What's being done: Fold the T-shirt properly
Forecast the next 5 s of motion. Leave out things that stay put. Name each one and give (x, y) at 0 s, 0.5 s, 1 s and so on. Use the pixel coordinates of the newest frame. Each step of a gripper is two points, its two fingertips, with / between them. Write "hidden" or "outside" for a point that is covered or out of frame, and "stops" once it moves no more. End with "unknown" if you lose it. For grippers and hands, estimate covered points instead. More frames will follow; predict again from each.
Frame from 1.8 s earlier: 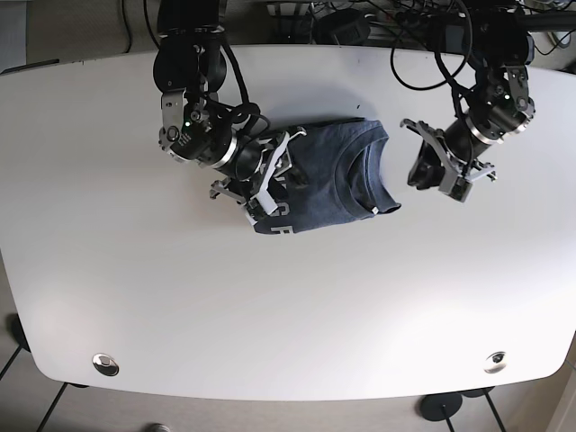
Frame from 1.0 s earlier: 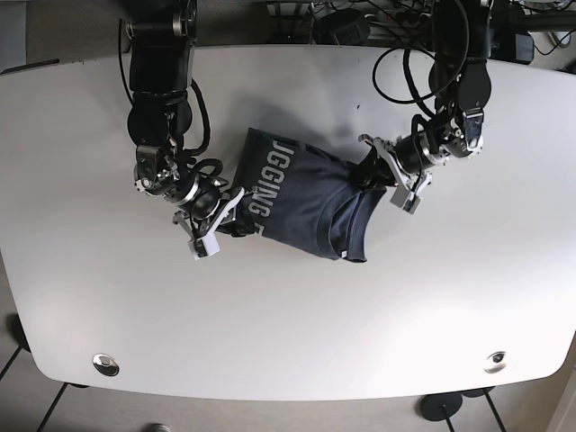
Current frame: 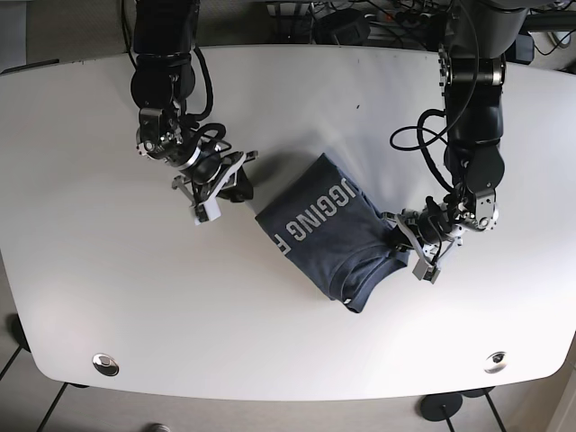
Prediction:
navy T-shirt with lettering: (332, 234) (336, 233) (352, 229) (361, 230) (443, 207) (560, 168) (565, 162) stops
black T-shirt with colorful print: hidden hidden hidden hidden hidden hidden hidden hidden (275, 300) (284, 277) (300, 239)
robot's left gripper: (399, 254)/(395, 253) (407, 228)/(403, 226) (404, 289)/(399, 285) (358, 267)/(323, 247) (486, 223)/(453, 215) outside/(564, 174) (532, 246)/(496, 227) (376, 171)/(349, 150) (410, 134)/(377, 123) (415, 137)/(377, 126) (417, 130)/(374, 119)
robot's right gripper: (244, 202)/(239, 204) (267, 231)/(261, 232) (322, 189)/(316, 191) (262, 197)/(257, 199) (262, 205)/(256, 207) (270, 205)/(264, 207) (262, 197)/(257, 200) (197, 167)/(191, 170) (181, 104)/(175, 105) (199, 160)/(192, 161) (319, 190)/(290, 216)

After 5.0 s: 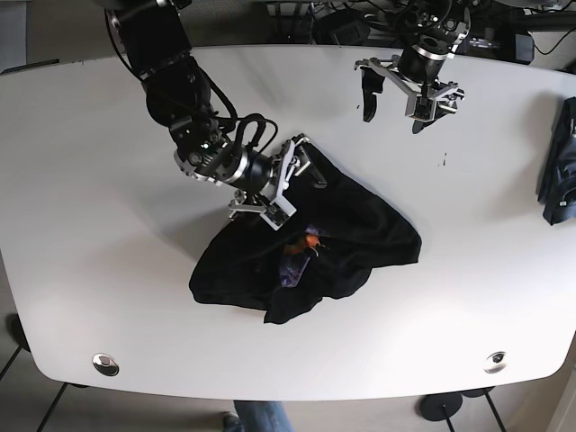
navy T-shirt with lettering: (565, 162) (565, 162) (565, 162) (565, 162) (565, 162) (565, 162) (564, 188) (559, 266) hidden hidden hidden
black T-shirt with colorful print: (300, 239) (264, 240) (228, 242) (216, 224) (219, 200) (218, 199) (214, 198) (239, 249) (296, 334) (302, 349) (269, 350)
robot's left gripper: (417, 130)/(374, 119) (426, 131)/(391, 124) (423, 133)/(387, 128) (422, 141)/(387, 135) (422, 142)/(387, 136) (435, 142)/(400, 138) (435, 142)/(401, 138) (412, 145)/(376, 138) (404, 163)/(368, 156) (420, 229)/(382, 223) (344, 251)/(310, 235)
robot's right gripper: (319, 190)/(290, 216) (379, 225)/(355, 251) (301, 220)/(297, 223) (260, 168)/(256, 171) (311, 159)/(279, 189) (329, 160)/(302, 191) (312, 183)/(309, 186) (304, 313)/(300, 316) outside outside outside

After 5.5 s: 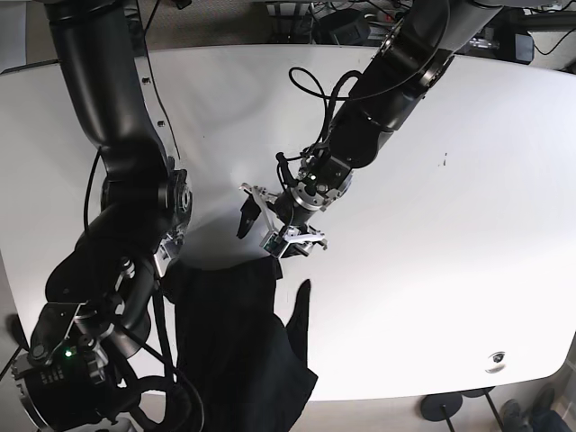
black T-shirt with colorful print: (236, 351) (233, 354) (240, 328) (253, 282) (280, 287) (327, 368) (338, 355) (312, 245) (315, 210) (315, 191) (315, 188)
robot's left gripper: (275, 266)/(247, 247) (278, 282)/(250, 262) (253, 277)/(253, 276) (359, 282)/(359, 282) (501, 239)/(500, 239) (505, 397)/(505, 397) (547, 409)/(546, 409) (503, 170)/(502, 170) (502, 143)/(501, 143) (510, 130)/(489, 124) (507, 166)/(477, 157)
robot's right gripper: outside outside outside outside (116, 245)/(113, 244) (152, 392)/(148, 390) (136, 394)/(132, 392) (152, 185)/(150, 184) (150, 167)/(147, 166) (163, 155)/(136, 144) (153, 196)/(123, 184)

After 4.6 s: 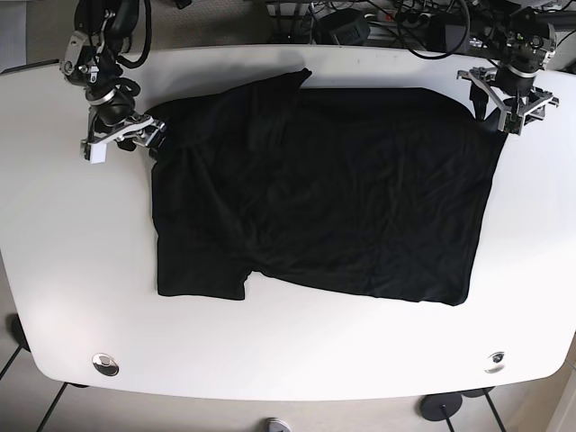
black T-shirt with colorful print: (315, 189) (315, 188) (315, 187) (315, 187) (317, 178) (319, 168) (327, 305) (322, 345) (309, 220) (316, 169) (320, 160)
robot's left gripper: (511, 134)/(482, 126) (517, 166)/(486, 159) (537, 213)/(503, 212) (489, 249)/(461, 251) (451, 254)/(450, 254) (480, 228)/(479, 228) (511, 398)/(509, 397) (537, 369)/(536, 369) (500, 175)/(499, 175) (523, 109)/(504, 108) (544, 157)/(520, 155)
robot's right gripper: (161, 161)/(132, 150) (160, 194)/(131, 183) (178, 187)/(175, 186) (178, 188)/(175, 187) (180, 192)/(177, 192) (160, 213)/(158, 212) (141, 386)/(138, 386) (131, 392)/(128, 392) (138, 166)/(135, 166) (159, 100)/(146, 100) (167, 151)/(135, 153)

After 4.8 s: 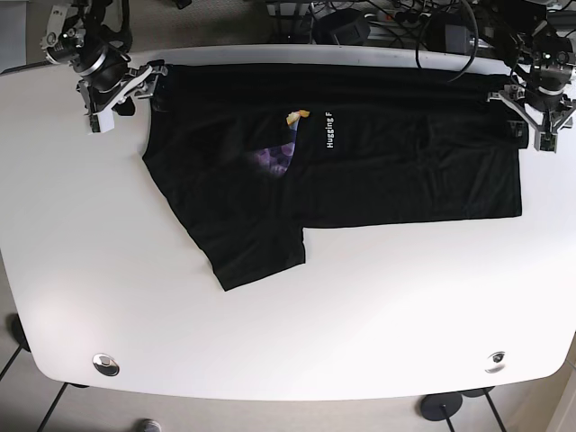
black T-shirt with colorful print: (320, 160) (320, 160) (320, 160) (322, 163) (325, 167) (332, 332) (334, 369) (320, 250) (319, 198) (316, 187) (315, 185)
robot's left gripper: (544, 141)/(521, 138) (546, 171)/(523, 170) (561, 176)/(530, 189) (531, 184)/(502, 192) (506, 198)/(504, 198) (524, 384)/(522, 383) (550, 416)/(548, 416) (514, 193)/(513, 193) (523, 133)/(522, 133) (540, 153)/(521, 150) (508, 136)/(491, 134)
robot's right gripper: (165, 112)/(133, 114) (168, 201)/(137, 201) (203, 189)/(180, 194) (195, 191)/(192, 191) (197, 200)/(194, 200) (163, 386)/(160, 386) (151, 430)/(147, 430) (158, 201)/(155, 202) (162, 124)/(159, 125) (153, 99)/(116, 109) (151, 99)/(129, 102)

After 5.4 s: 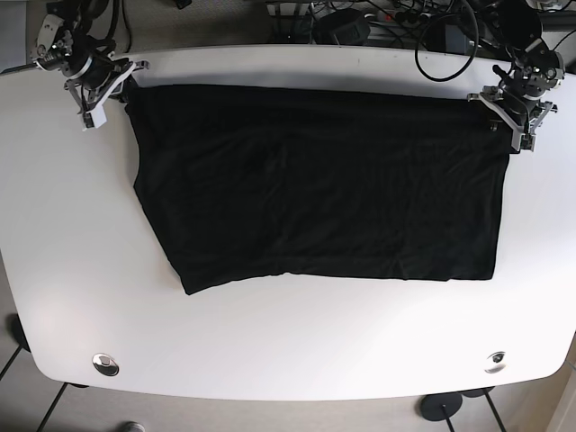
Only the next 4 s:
black T-shirt with colorful print: (315, 185) (316, 178) (317, 171) (318, 151) (318, 147) (318, 146) (319, 146) (321, 151) (323, 165)
robot's left gripper: (509, 128)/(492, 126) (509, 127)/(492, 125) (510, 122)/(492, 119) (521, 84)/(504, 81) (540, 159)/(521, 156) (522, 238)/(504, 238) (537, 228)/(511, 234) (515, 230)/(484, 237) (510, 249)/(509, 249)
robot's right gripper: (129, 99)/(127, 99) (121, 93)/(94, 98) (161, 79)/(151, 81) (149, 65)/(146, 66) (153, 127)/(123, 138) (182, 250)/(155, 257) (209, 243)/(195, 246) (203, 243)/(200, 244) (192, 273)/(190, 273)

